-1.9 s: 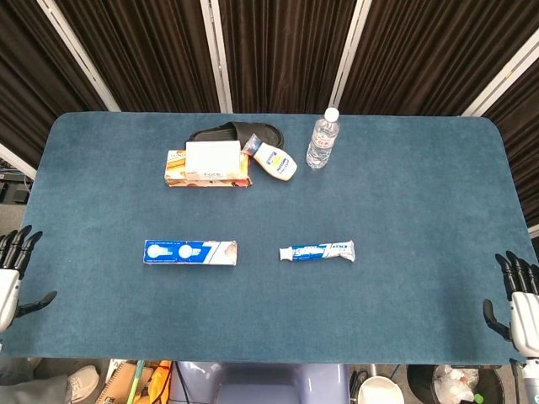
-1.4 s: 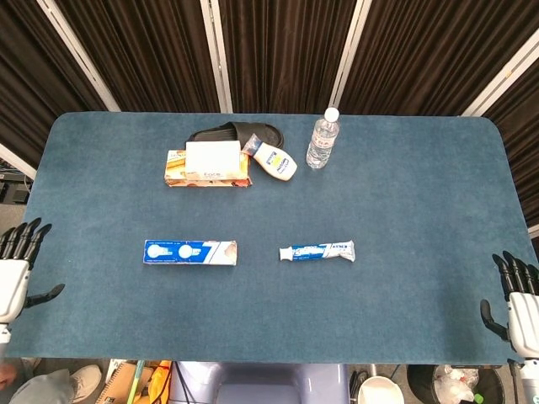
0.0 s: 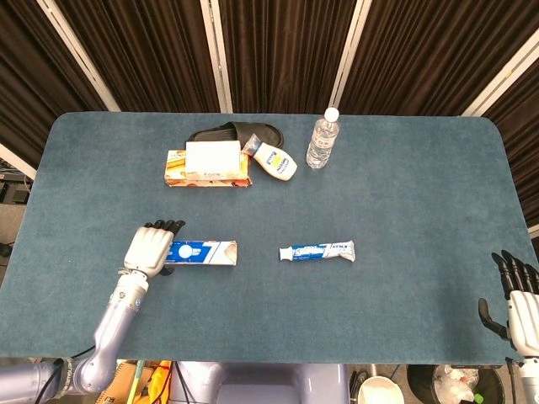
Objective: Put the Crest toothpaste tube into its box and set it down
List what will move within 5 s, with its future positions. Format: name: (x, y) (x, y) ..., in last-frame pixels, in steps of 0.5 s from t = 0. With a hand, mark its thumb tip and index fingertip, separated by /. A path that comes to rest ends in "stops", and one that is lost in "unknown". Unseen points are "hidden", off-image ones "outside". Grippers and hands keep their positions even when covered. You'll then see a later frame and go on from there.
blue and white toothpaste box: (190, 252) (190, 252) (195, 251) (187, 248) (158, 236) (141, 224) (137, 220) stops
left robot hand: (173, 270)/(184, 222) (183, 270)/(195, 228) (190, 266)/(198, 236) (180, 263)/(190, 231) (151, 251)/(159, 219) (136, 241)/(139, 207) (133, 238)/(136, 204) stops
right robot hand: (482, 299)/(493, 253) (484, 299)/(496, 253) (485, 299)/(497, 253) (481, 294)/(491, 249) (449, 272)/(449, 227) (379, 258)/(369, 219) (348, 254)/(338, 220) (340, 257)/(328, 227) (338, 258)/(327, 224) (338, 257)/(330, 228) (336, 257)/(332, 234)

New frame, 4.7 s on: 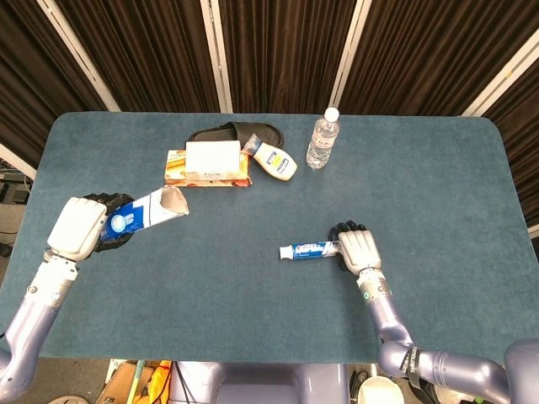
blue and white toothpaste box: (134, 217) (135, 218) (141, 212) (166, 202) (193, 203) (208, 199) (217, 200) (239, 204) (255, 207) (263, 208) (274, 211)
Crest toothpaste tube: (318, 250) (313, 249) (332, 232) (369, 200) (383, 184) (380, 190) (376, 196) (363, 204) (356, 205) (352, 206) (346, 212)
left robot hand: (132, 235)/(133, 200) (133, 235)/(135, 201) (140, 229)/(140, 196) (164, 218)/(164, 185) (188, 219)/(194, 186) (201, 215)/(209, 182) (211, 216)/(219, 183) (231, 219)/(240, 186) (246, 222)/(257, 190) (253, 223)/(264, 192) (265, 225)/(277, 194)
right robot hand: (339, 256)/(332, 231) (334, 258)/(332, 237) (349, 242)/(347, 219) (391, 212)/(390, 190) (411, 197)/(409, 174) (411, 203)/(407, 178) (408, 208)/(403, 183) (395, 215)/(390, 190) (388, 217)/(382, 192) (383, 217)/(377, 191) (380, 222)/(373, 197)

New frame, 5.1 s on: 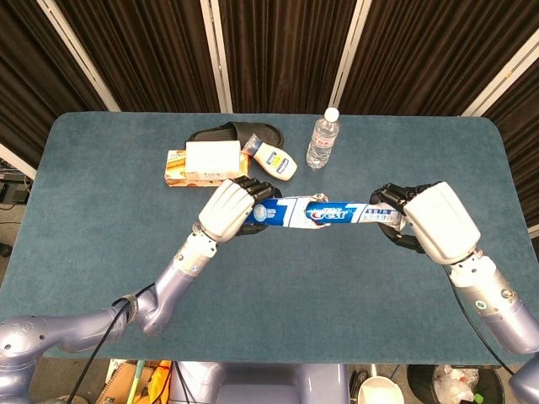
blue and white toothpaste box: (276, 211) (299, 217) (307, 215) (315, 218) (319, 219) (319, 219) (321, 219) (323, 218) (320, 210) (295, 203) (247, 196)
Crest toothpaste tube: (344, 213) (345, 215) (365, 209) (367, 219) (367, 223) (366, 222) (365, 215) (368, 212) (373, 207) (349, 198) (296, 189)
left robot hand: (267, 226)/(280, 194) (287, 231)/(301, 198) (297, 231)/(311, 198) (305, 231)/(321, 198) (309, 233)/(324, 200) (310, 233)/(321, 200) (313, 235)/(323, 202) (315, 235)/(325, 201) (308, 226)/(314, 192) (283, 223)/(286, 185) (240, 218)/(235, 178)
right robot hand: (379, 223)/(372, 198) (380, 224)/(373, 199) (397, 218)/(390, 194) (397, 229)/(390, 204) (399, 237)/(388, 206) (401, 240)/(385, 196) (402, 230)/(387, 181) (402, 225)/(392, 176) (412, 220)/(406, 170) (430, 209)/(431, 156) (464, 188)/(476, 133)

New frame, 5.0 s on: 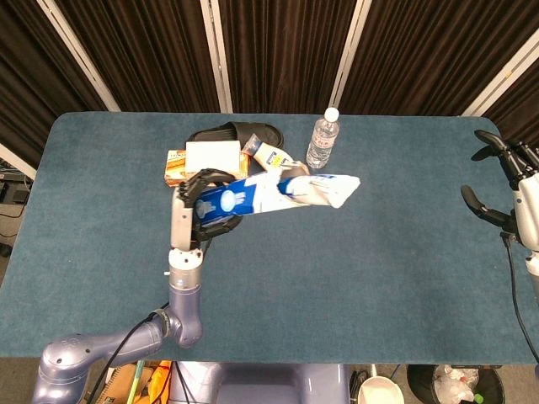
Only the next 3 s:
blue and white toothpaste box: (247, 196) (196, 178) (207, 190) (203, 212) (206, 235) (217, 251) (217, 251)
Crest toothpaste tube: (296, 189) (198, 175) hidden hidden hidden hidden hidden
left robot hand: (240, 218)/(235, 178) (200, 202)/(174, 160) (212, 201)/(195, 170) (208, 222)/(203, 192) (211, 242)/(214, 215) (211, 257)/(219, 216) (157, 247)/(151, 187)
right robot hand: (464, 188)/(476, 133) (467, 191)/(478, 138) (469, 193)/(481, 140) (466, 198)/(479, 145) (456, 204)/(467, 151) (451, 214)/(461, 161) (458, 253)/(472, 196)

